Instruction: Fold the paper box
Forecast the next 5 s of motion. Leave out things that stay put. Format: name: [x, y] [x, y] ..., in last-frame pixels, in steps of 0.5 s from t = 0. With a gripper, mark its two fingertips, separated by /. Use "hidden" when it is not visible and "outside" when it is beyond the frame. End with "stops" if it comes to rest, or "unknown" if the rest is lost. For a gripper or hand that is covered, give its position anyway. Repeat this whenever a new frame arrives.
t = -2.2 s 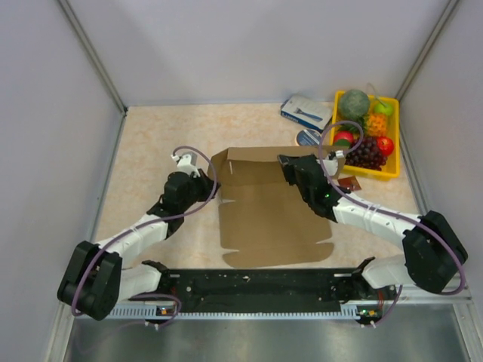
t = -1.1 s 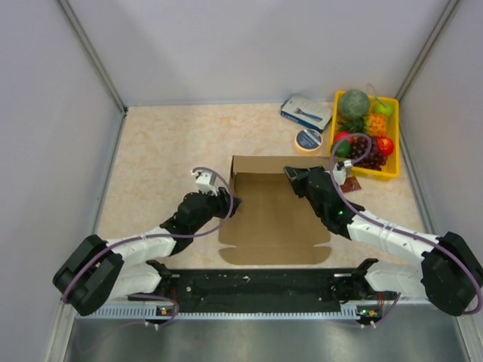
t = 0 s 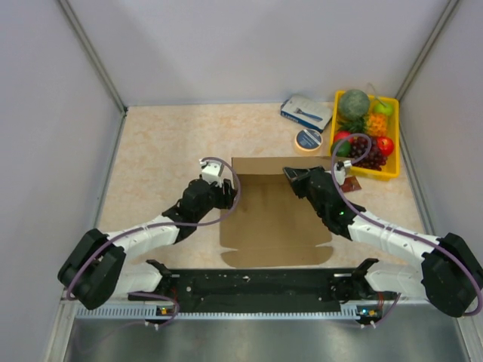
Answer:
brown cardboard box: [276, 210] [276, 210] [274, 210] [273, 209] [274, 210] [272, 209] [271, 209] [271, 209] [270, 208] [269, 207] [266, 207]
robot's left gripper: [223, 188]/[236, 191] [227, 179]/[237, 181] [225, 177]/[235, 177] [223, 176]/[236, 175] [216, 176]/[233, 175] [227, 167]/[229, 167] [210, 172]/[236, 172] [200, 172]/[221, 167] [226, 170]/[237, 166] [210, 167]/[228, 164] [213, 186]/[232, 189]
robot's right gripper: [285, 170]/[285, 170] [285, 170]/[285, 170] [283, 170]/[283, 170] [282, 170]/[282, 170] [282, 170]/[282, 170] [281, 169]/[281, 169] [281, 169]/[281, 170] [279, 169]/[284, 178] [278, 192]/[299, 196] [307, 177]/[330, 175] [314, 162]/[337, 166]

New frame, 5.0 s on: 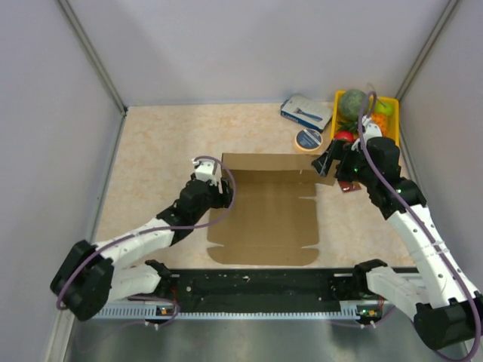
brown cardboard box: [266, 207] [264, 207] [256, 202] [254, 203] [253, 204] [252, 204] [254, 200] [255, 196] [254, 197] [253, 198] [252, 200]
robot's left gripper: [214, 187]/[232, 189] [218, 171]/[224, 171] [212, 165]/[212, 165] [208, 169]/[208, 169] [205, 167]/[206, 167] [202, 171]/[202, 171] [198, 173]/[198, 173] stops
robot's right gripper: [314, 162]/[337, 166] [308, 159]/[326, 162] [292, 160]/[306, 164] [284, 154]/[302, 157] [276, 157]/[286, 159] [273, 155]/[273, 155] [294, 166]/[310, 164] [293, 171]/[309, 169] [287, 166]/[302, 164] [281, 168]/[289, 166] [270, 175]/[278, 175]

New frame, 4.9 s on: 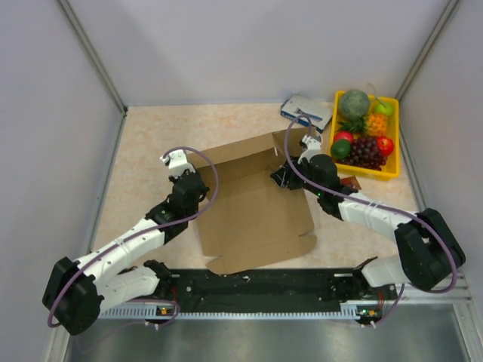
brown cardboard box: [252, 200] [248, 199] [251, 200] [249, 204] [248, 205] [246, 204] [245, 202] [244, 201] [247, 205] stops
robot's left gripper: [197, 173]/[197, 173] [195, 173]/[195, 173] [195, 170]/[195, 170] [203, 167]/[203, 166] [204, 166]/[204, 166] [202, 166]/[202, 166] [192, 168]/[193, 168] [189, 170]/[190, 169] [179, 169]/[199, 169] [216, 148]/[234, 149] [229, 149]/[243, 151]
robot's right gripper: [271, 174]/[279, 173] [280, 179]/[296, 175] [336, 129]/[354, 131] [292, 167]/[300, 161] [285, 173]/[297, 164] [272, 180]/[287, 167] [267, 162]/[281, 154] [266, 145]/[267, 144] [267, 152]/[267, 152] [262, 155]/[262, 154] [263, 164]/[268, 161]

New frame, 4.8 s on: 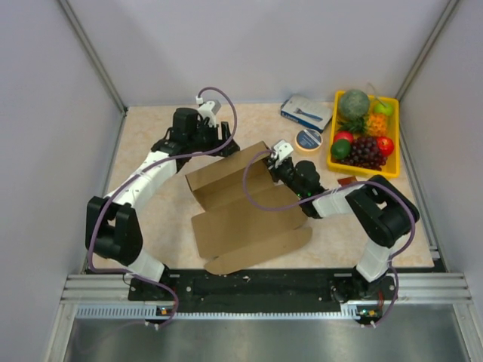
brown cardboard box: [246, 208] [246, 209] [246, 210] [247, 210] [247, 210] [247, 210] [247, 210] [240, 206] [232, 201] [223, 196] [216, 187]
robot's left gripper: [225, 146]/[239, 148] [236, 152]/[248, 155] [237, 154]/[249, 157] [236, 157]/[250, 160] [212, 144]/[230, 146] [184, 188]/[202, 189] [218, 211]/[230, 219] [248, 227]/[264, 246] [261, 215]/[276, 238] [258, 218]/[258, 218] [254, 200]/[254, 200]
robot's right gripper: [263, 158]/[263, 157] [264, 164]/[271, 160] [264, 156]/[265, 156] [262, 166]/[276, 158] [283, 178]/[307, 170] [301, 204]/[323, 206] [303, 221]/[319, 226] [301, 225]/[302, 225] [295, 208]/[295, 209] [296, 189]/[305, 198] [337, 183]/[347, 197]

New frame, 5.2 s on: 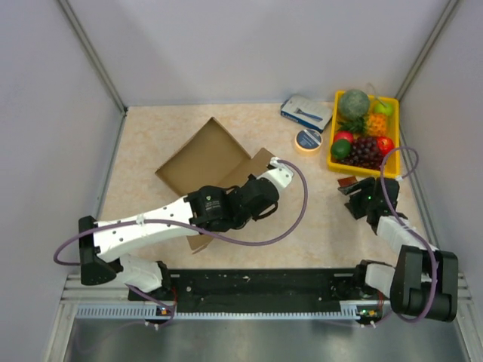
brown cardboard box: [215, 183] [215, 180] [210, 182] [211, 180] [217, 173] [224, 165] [228, 165] [229, 170] [234, 168] [241, 162] [246, 161]
small dark red packet: [349, 184] [349, 184] [349, 184] [327, 182] [290, 178] [254, 174] [223, 176] [212, 180] [213, 182] [217, 183] [220, 184]
robot's left gripper: [256, 195]/[256, 195] [249, 164]/[249, 164] [236, 140]/[236, 140] [217, 126]/[217, 126] [198, 123]/[198, 123] [192, 124]/[192, 124] [191, 125]/[191, 125] [197, 129]/[197, 129] [201, 132]/[201, 126] [171, 139]/[193, 132] [196, 128]/[212, 136]
robot's right gripper: [341, 188]/[346, 202] [345, 181]/[346, 193] [346, 184]/[346, 189] [344, 191]/[344, 191] [329, 192]/[329, 192] [262, 187]/[262, 187] [248, 173]/[261, 174] [278, 192]/[298, 183] [273, 161]/[277, 158] [293, 150]/[293, 150] [294, 149]/[294, 149]

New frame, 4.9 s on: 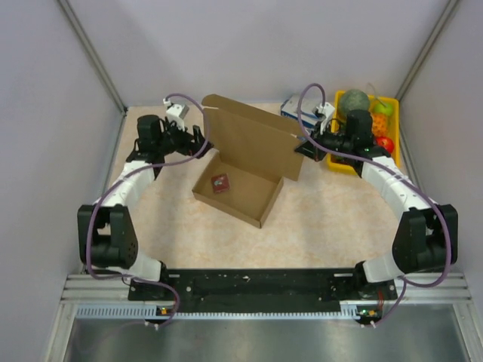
brown cardboard box: [246, 161] [246, 161] [246, 161] [246, 168] [247, 174] [246, 185] [245, 196] [243, 203] [239, 206] [236, 208] [233, 209]
small dark red packet: [220, 183] [220, 186] [220, 189] [223, 197] [226, 206] [226, 209] [225, 208] [223, 207] hidden hidden hidden
robot's left gripper: [195, 137]/[213, 144] [202, 117]/[212, 124] [206, 131]/[207, 131] [206, 140]/[206, 140] [207, 149]/[207, 149] [207, 162]/[207, 162] [206, 174]/[206, 174] [204, 190]/[205, 190] [201, 197]/[201, 197] [199, 202]/[201, 202] [194, 215]/[205, 211]
robot's right gripper: [295, 149]/[295, 149] [293, 151]/[293, 151] [293, 144]/[294, 144] [292, 143]/[292, 143] [291, 152]/[291, 152] [292, 166]/[292, 166] [291, 177]/[291, 177] [287, 200]/[297, 201] [301, 219]/[319, 213] [225, 169]/[234, 173] [212, 195]/[218, 200]

